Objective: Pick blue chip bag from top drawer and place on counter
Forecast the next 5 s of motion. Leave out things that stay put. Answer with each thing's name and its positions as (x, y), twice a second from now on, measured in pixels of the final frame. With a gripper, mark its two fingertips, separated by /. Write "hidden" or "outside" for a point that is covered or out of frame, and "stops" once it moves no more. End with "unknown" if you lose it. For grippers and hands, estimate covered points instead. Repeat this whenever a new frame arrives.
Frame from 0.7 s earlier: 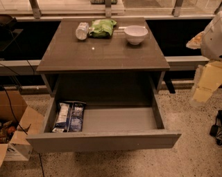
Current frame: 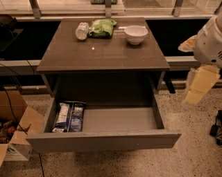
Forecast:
robot gripper: (186, 106)/(186, 93) (164, 105)/(164, 93) (143, 104)/(142, 94) (121, 104)/(121, 95) (100, 109)/(100, 99) (81, 114)/(82, 104) (69, 118)/(70, 108) (60, 122)/(62, 112) (61, 126)/(63, 116) (62, 128)/(64, 119) (61, 127)/(63, 121)

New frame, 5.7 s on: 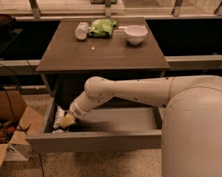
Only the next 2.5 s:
blue chip bag: (67, 121) (72, 106) (77, 92) (85, 71) (94, 50) (100, 36)
robot gripper: (60, 127)/(62, 123) (67, 109)/(69, 105) (74, 90)/(76, 87) (83, 69)/(84, 66) (92, 49)/(93, 45) (98, 35)/(99, 31)

